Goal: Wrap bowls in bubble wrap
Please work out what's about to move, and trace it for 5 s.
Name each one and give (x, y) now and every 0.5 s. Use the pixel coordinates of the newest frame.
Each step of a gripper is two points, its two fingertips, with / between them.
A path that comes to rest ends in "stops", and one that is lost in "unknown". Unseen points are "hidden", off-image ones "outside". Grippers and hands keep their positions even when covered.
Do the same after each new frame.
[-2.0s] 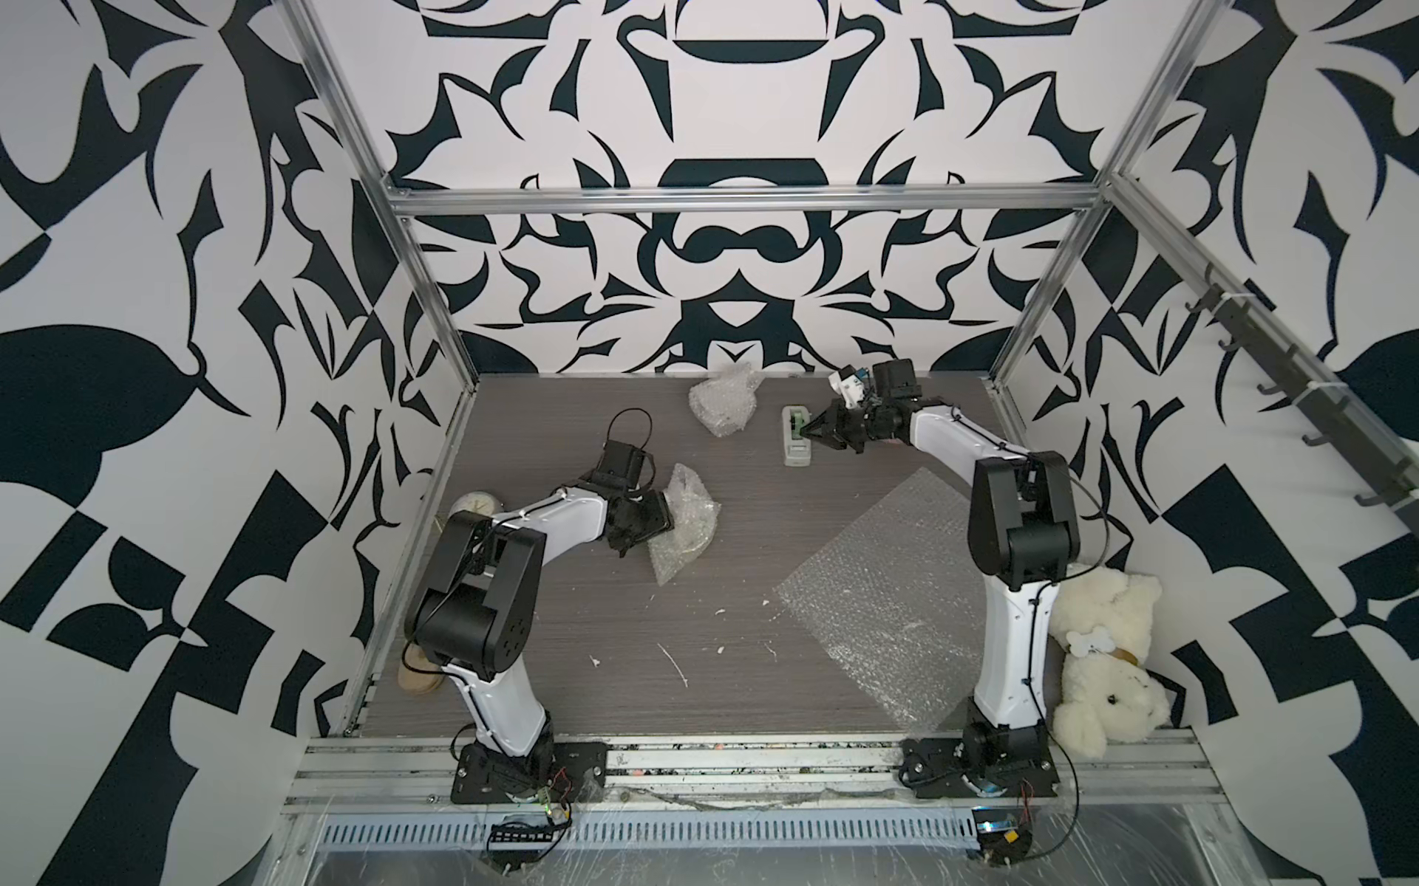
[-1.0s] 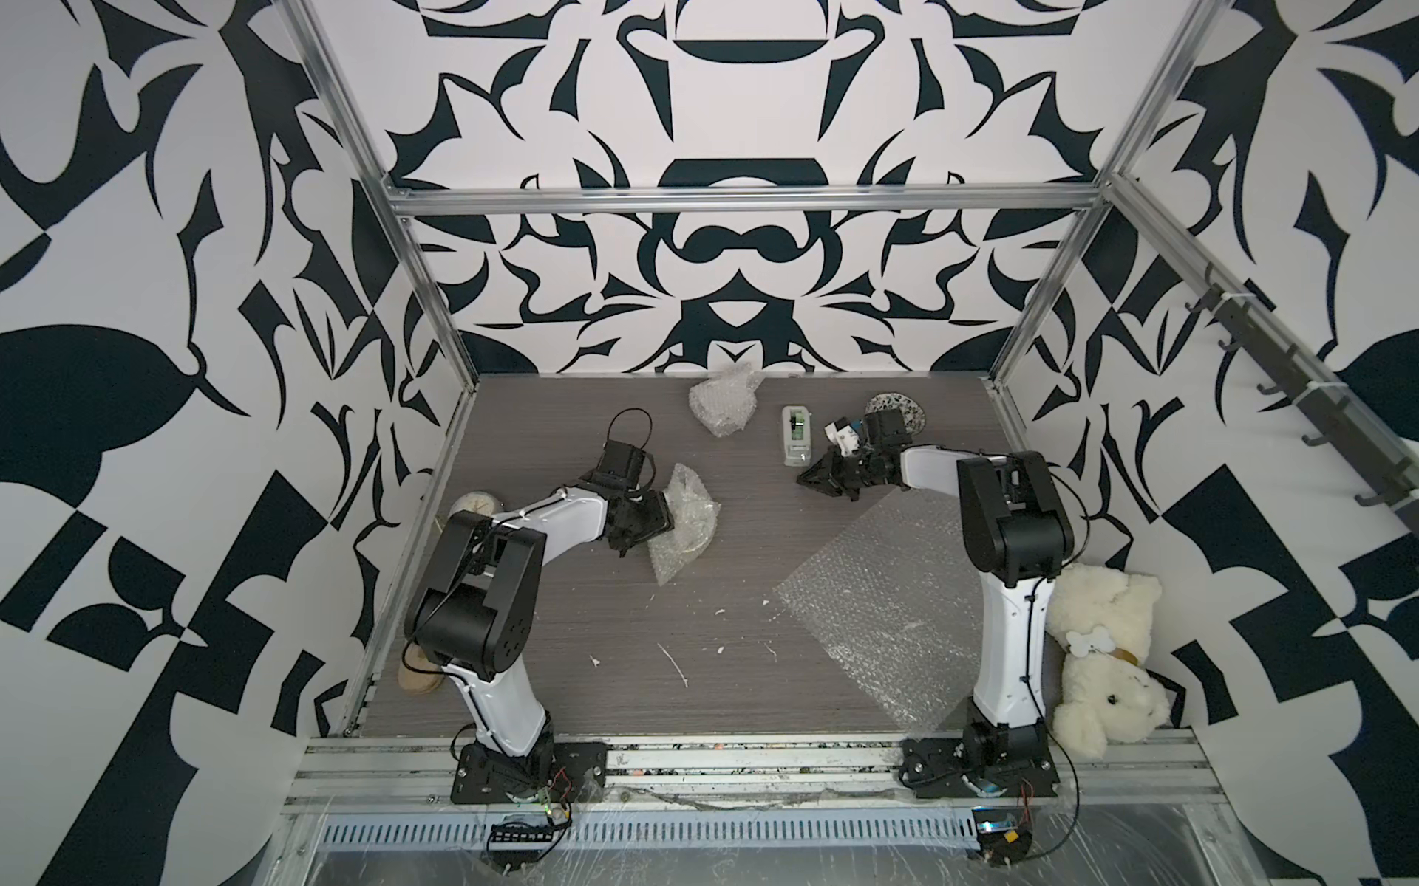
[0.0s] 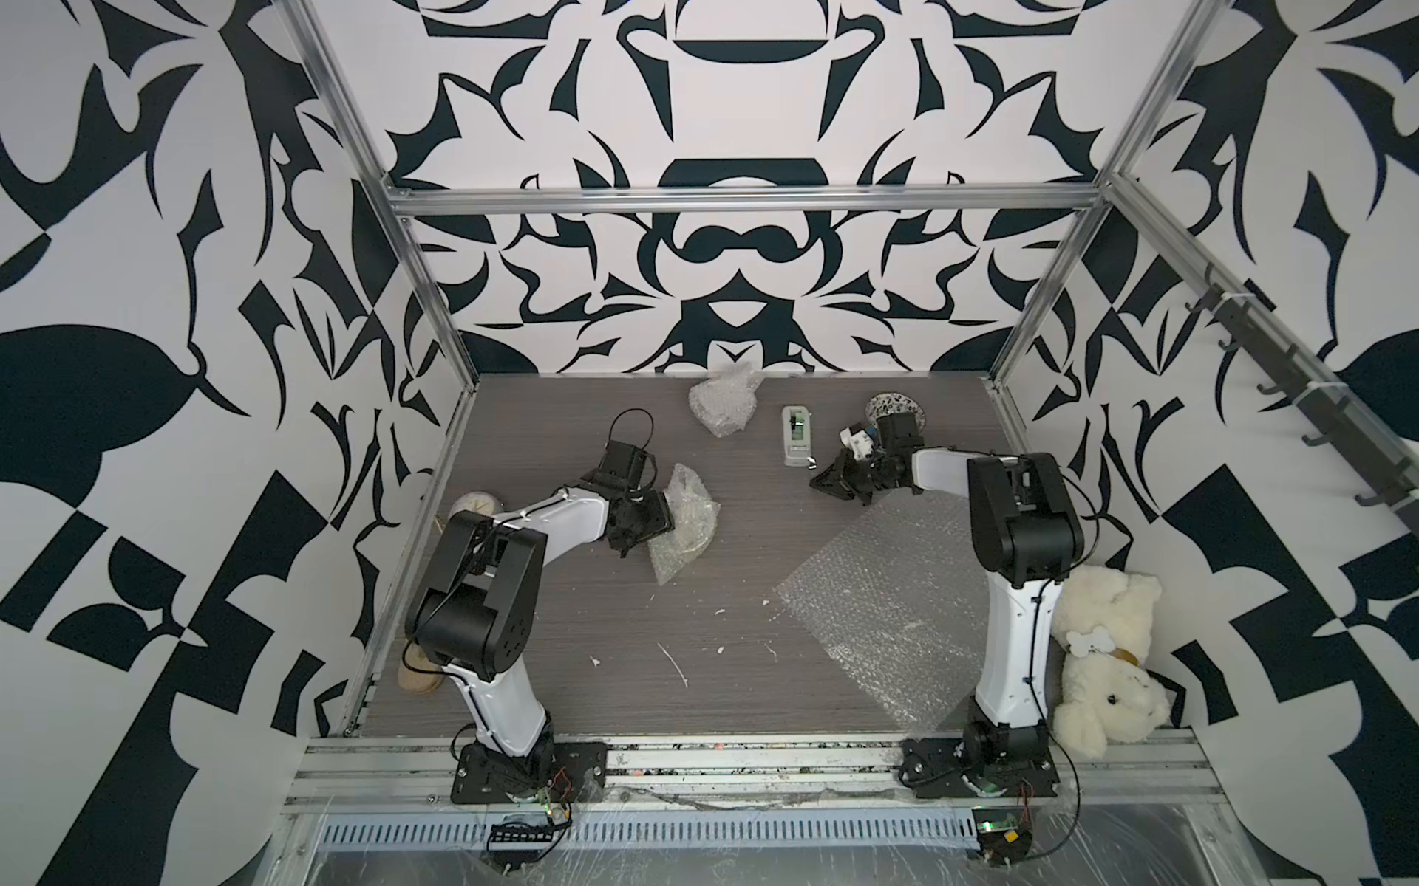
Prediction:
right gripper: (809, 481)/(814, 487) (805, 482)/(809, 488) (742, 501)/(746, 508) (700, 523)/(705, 529) (698, 524)/(703, 531) stops

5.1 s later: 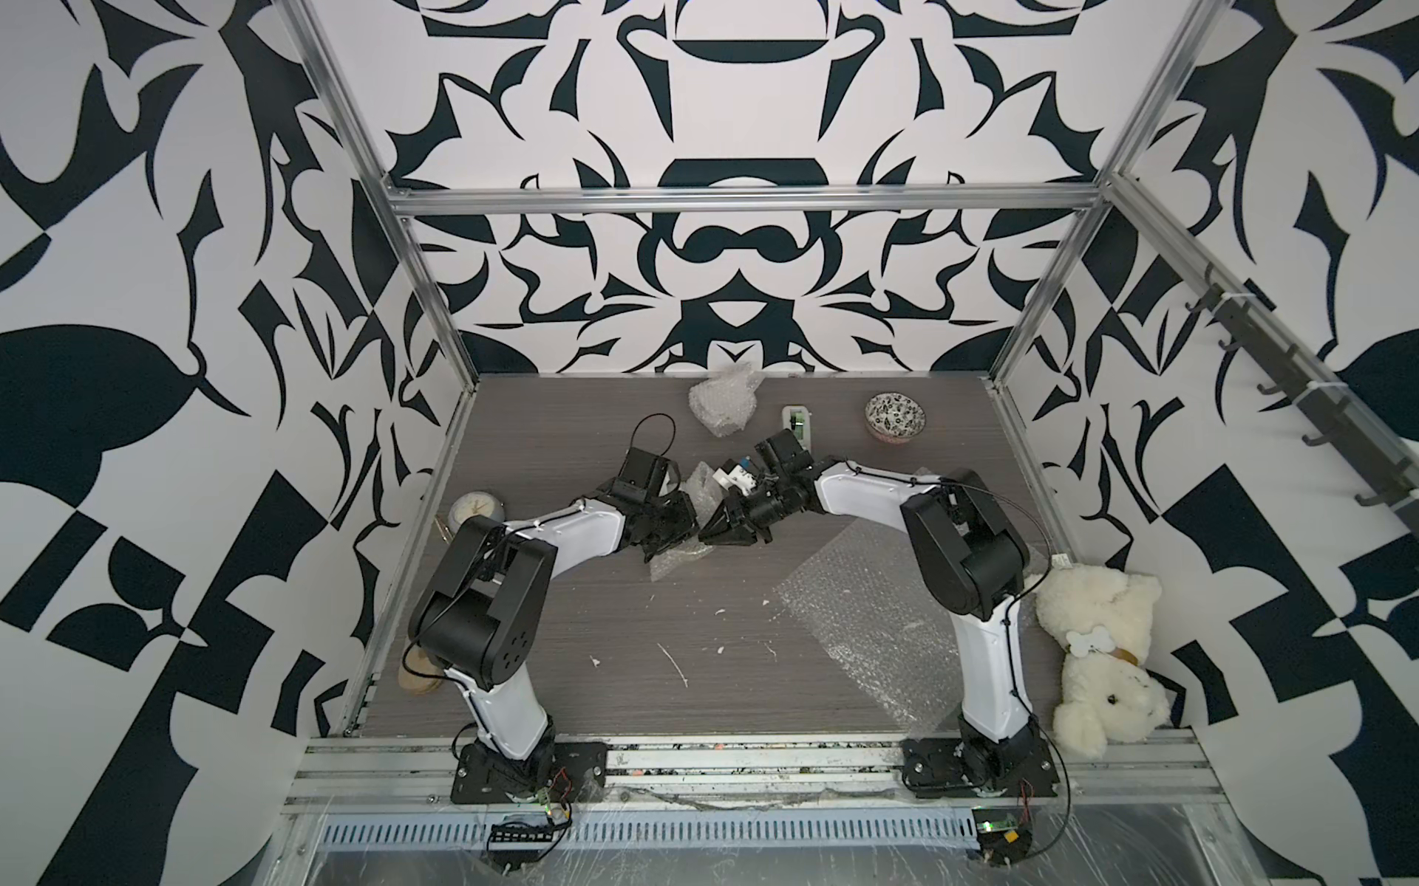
left gripper: (698, 527)/(689, 536) (705, 523)/(696, 534) (705, 522)/(696, 533) (705, 520)/(696, 531) (707, 519)/(698, 530) (707, 516)/(699, 529) (709, 516)/(701, 527) (709, 516)/(701, 527) (709, 516)/(701, 527) (704, 507)/(696, 518) (697, 498)/(691, 509)
right gripper: (698, 536)/(705, 543) (703, 536)/(716, 547) (711, 538)/(728, 550) (717, 535)/(738, 545) (711, 506)/(735, 510) (710, 527)/(728, 527) (718, 530)/(731, 530) (716, 536)/(729, 536) (709, 536)/(725, 540) (704, 530)/(722, 539) (698, 524)/(718, 538)

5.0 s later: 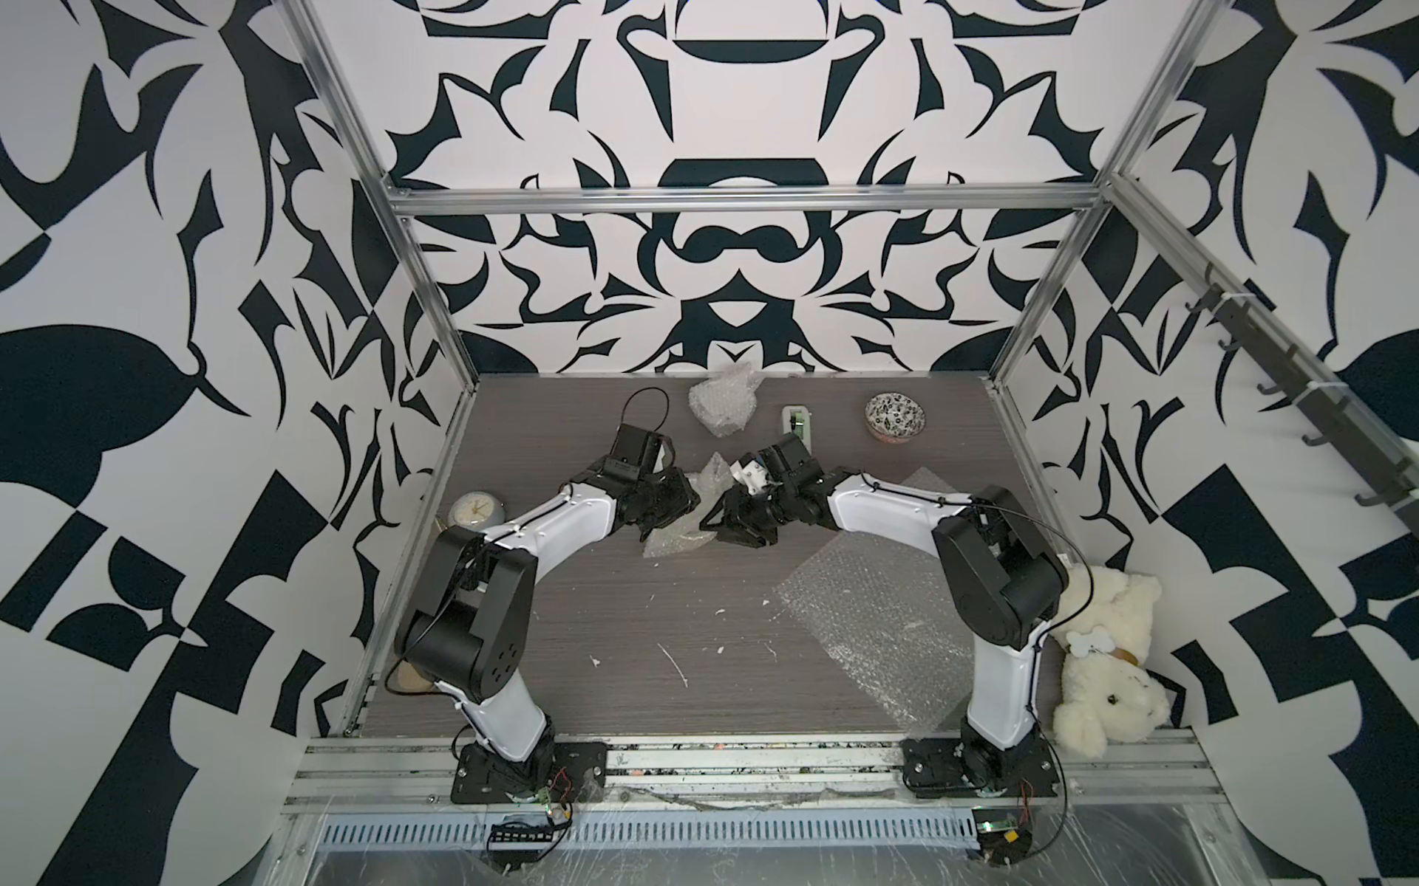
cream bubble-wrapped bowl: (694, 509) (687, 501) (685, 492) (664, 455) (650, 428) stops
clear bubble wrap sheet: (914, 596) (914, 596) (914, 596) (914, 596) (914, 596) (914, 596) (914, 596) (902, 595) (837, 596) (748, 600) (734, 600)
left gripper: (698, 498)/(692, 509) (684, 490)/(677, 504) (676, 496)/(670, 509) (639, 498)/(630, 512) (618, 504)/(611, 517) (623, 507)/(614, 520) (667, 516)/(660, 529) (751, 521)/(742, 534) (747, 525)/(738, 538) (721, 527)/(712, 541) (710, 533)/(704, 547)
right gripper: (698, 525)/(718, 538) (694, 518)/(714, 532) (696, 512)/(712, 521) (676, 475)/(692, 486) (661, 442)/(677, 455) (657, 420)/(672, 440) (776, 483)/(792, 499) (864, 541)/(883, 558) (791, 567)/(814, 575) (715, 574)/(736, 576) (732, 557)/(752, 558)

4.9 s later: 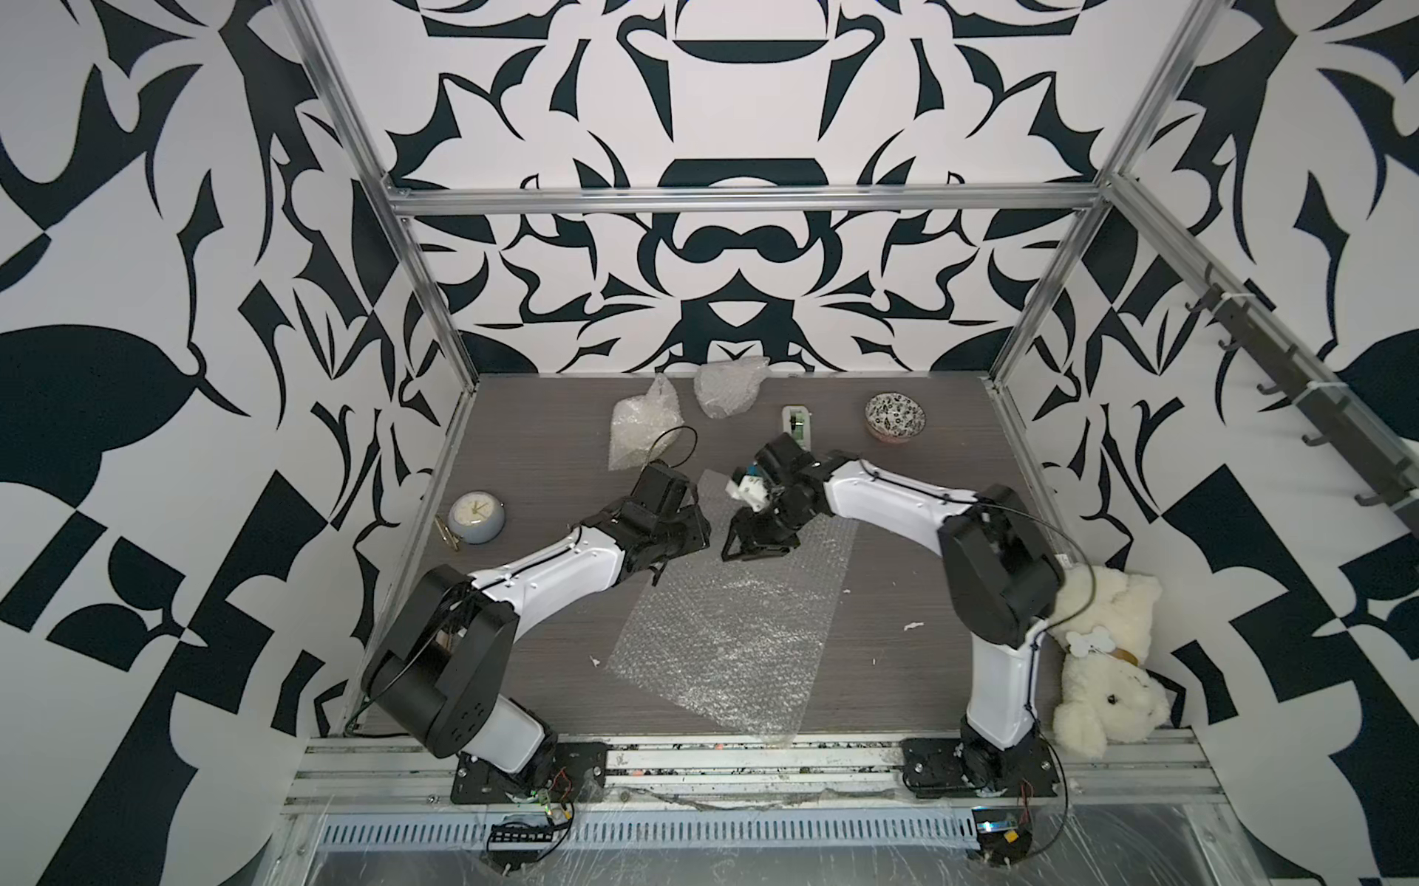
clear bubble wrap sheet: (734, 600) (732, 600) (730, 569) stops
black and white patterned bowl: (894, 416) (894, 416) (894, 416) (894, 416) (894, 416) (896, 415) (873, 422) (760, 474) (739, 519) (734, 532) (737, 536)
left gripper: (709, 534)/(703, 547) (716, 529)/(709, 543) (709, 527)/(703, 540) (704, 523)/(697, 535) (699, 519)/(692, 532) (694, 525)/(687, 538) (682, 535)/(676, 546) (672, 538)/(666, 549) (674, 538)/(668, 549) (677, 533)/(670, 545) (684, 525)/(677, 539)
right gripper: (723, 558)/(743, 558) (792, 552)/(812, 558) (774, 503)/(794, 509) (886, 447)/(905, 460) (920, 427)/(936, 442) (916, 426)/(928, 438) (889, 435)/(898, 444) (778, 475)/(787, 484) (759, 516)/(768, 525) (751, 524)/(762, 532) (766, 508)/(785, 513)

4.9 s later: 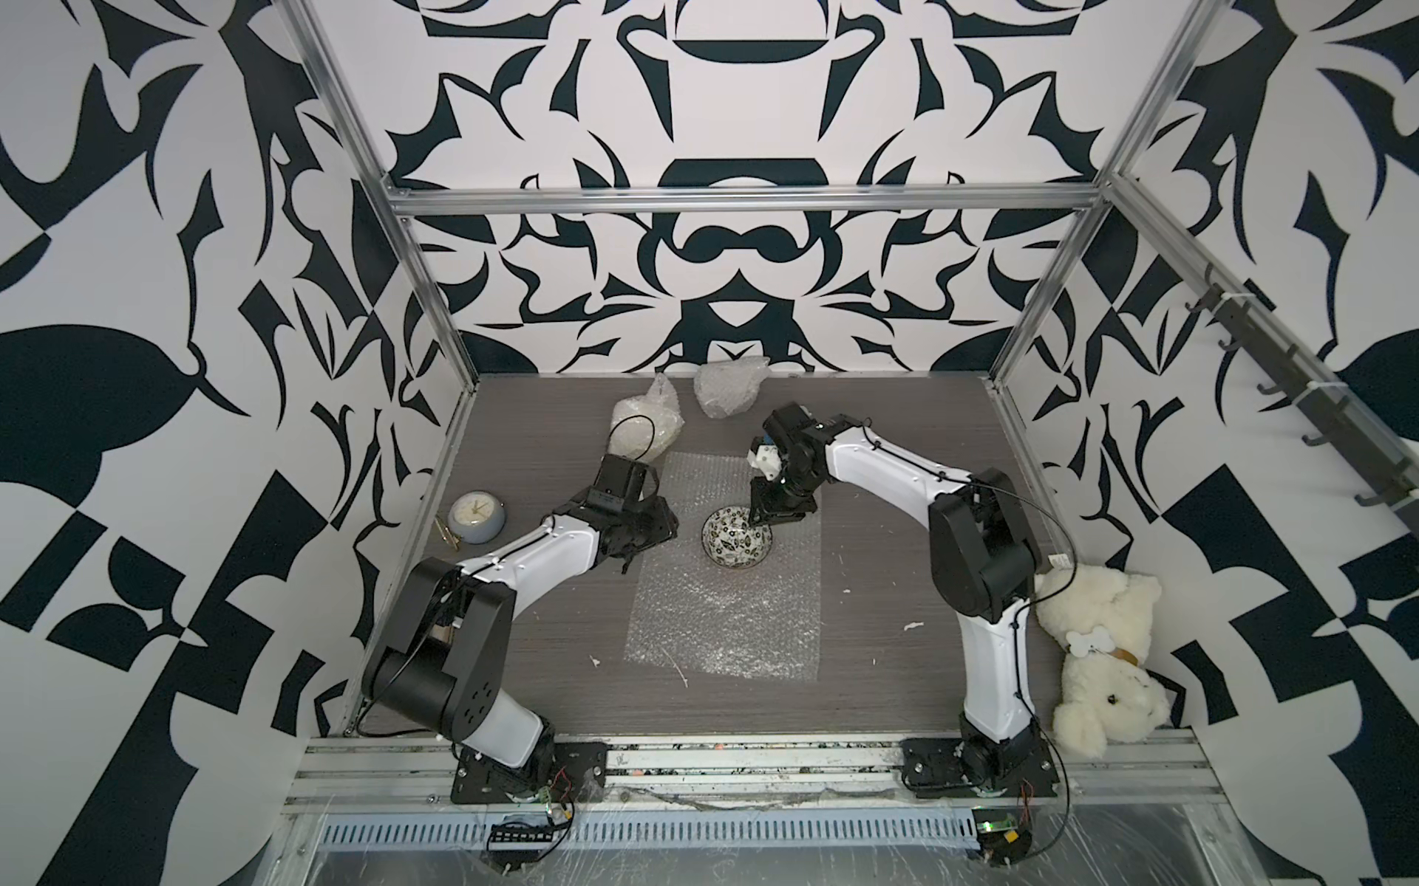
left gripper: (678, 523)/(672, 536) (705, 536)/(698, 549) (707, 536)/(701, 549) (705, 532)/(698, 545) (696, 511)/(691, 528) (707, 522)/(702, 537) (723, 536)/(716, 549) (723, 536)/(716, 549) (716, 526)/(710, 540) (699, 508)/(695, 523) (684, 499)/(680, 512)
right gripper: (749, 518)/(769, 523) (831, 465)/(847, 476) (803, 470)/(818, 478) (796, 476)/(807, 483) (744, 497)/(751, 501) (723, 545)/(732, 550) (726, 546)/(744, 552) (742, 538)/(758, 540) (754, 535)/(768, 535) stops

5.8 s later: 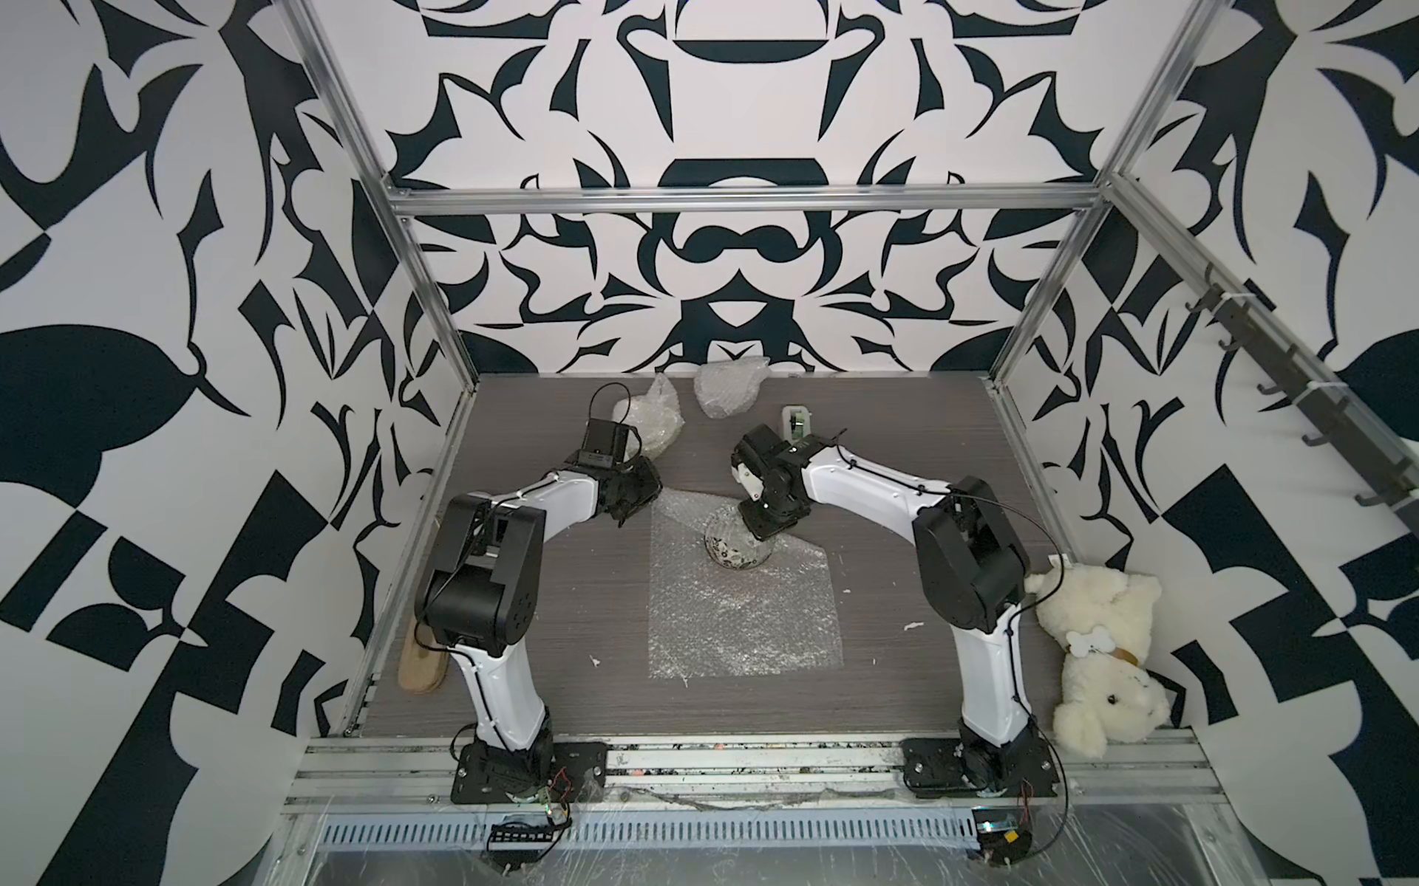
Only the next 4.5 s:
clear bubble wrap sheet: (741, 585) (743, 583) (740, 588) (731, 589) (725, 591) (724, 594) (725, 594) (722, 594) (712, 595) (694, 589)
left gripper: (661, 485)/(656, 494) (687, 489)/(682, 497) (729, 509)/(725, 516) (747, 528)/(742, 535) (750, 538)/(745, 545) (752, 540)/(745, 547) (752, 540)/(745, 547) (752, 539)/(745, 546) (749, 532)/(742, 541) (730, 518)/(721, 529)

